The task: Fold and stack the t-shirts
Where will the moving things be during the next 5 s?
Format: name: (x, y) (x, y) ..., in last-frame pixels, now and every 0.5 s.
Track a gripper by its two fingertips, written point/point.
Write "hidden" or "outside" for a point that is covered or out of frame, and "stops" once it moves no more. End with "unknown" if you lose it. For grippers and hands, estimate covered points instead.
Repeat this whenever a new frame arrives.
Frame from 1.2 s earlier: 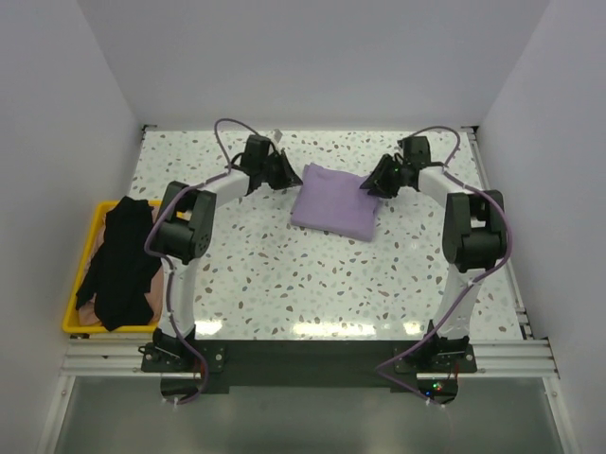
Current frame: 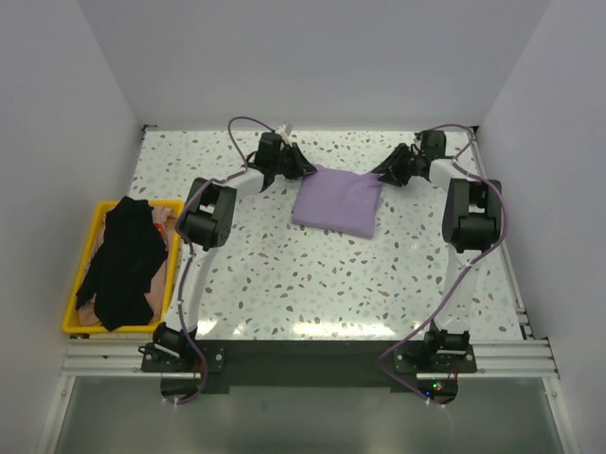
folded purple t-shirt: (338, 201) (340, 201) (341, 201) (341, 201) (341, 201) (363, 190) (389, 177) (415, 163) (428, 158) (440, 157) (441, 157)
robot's left gripper: (314, 170)/(315, 169) (314, 170)/(315, 169) (313, 171)/(315, 170) (313, 171)/(315, 170) (311, 169)/(316, 167) (294, 131)/(304, 127) (264, 194)/(275, 193) (255, 212)/(267, 213) (255, 216)/(267, 218) stops
robot's right gripper: (372, 171)/(378, 178) (349, 197)/(356, 203) (377, 205)/(384, 213) (376, 190)/(388, 197) (369, 201)/(377, 204) (381, 194)/(381, 194) (420, 175)/(420, 175) (447, 156)/(448, 156) (461, 146)/(461, 146) (471, 150)/(471, 150) (458, 149)/(486, 152)

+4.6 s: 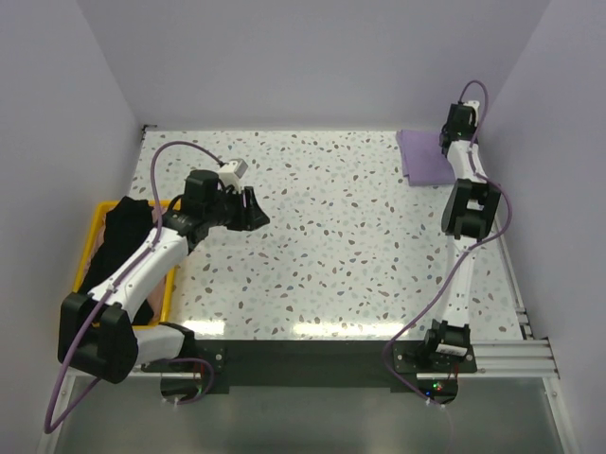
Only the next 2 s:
robot's left gripper: (257, 218)/(268, 220) (258, 219)/(269, 220) (255, 217)/(267, 218) (249, 223)/(261, 224) (243, 226)/(255, 227)
robot's right gripper: (471, 150)/(472, 150) (458, 149)/(486, 154) (446, 130)/(476, 142) (353, 218)/(384, 220) (354, 234)/(384, 235)

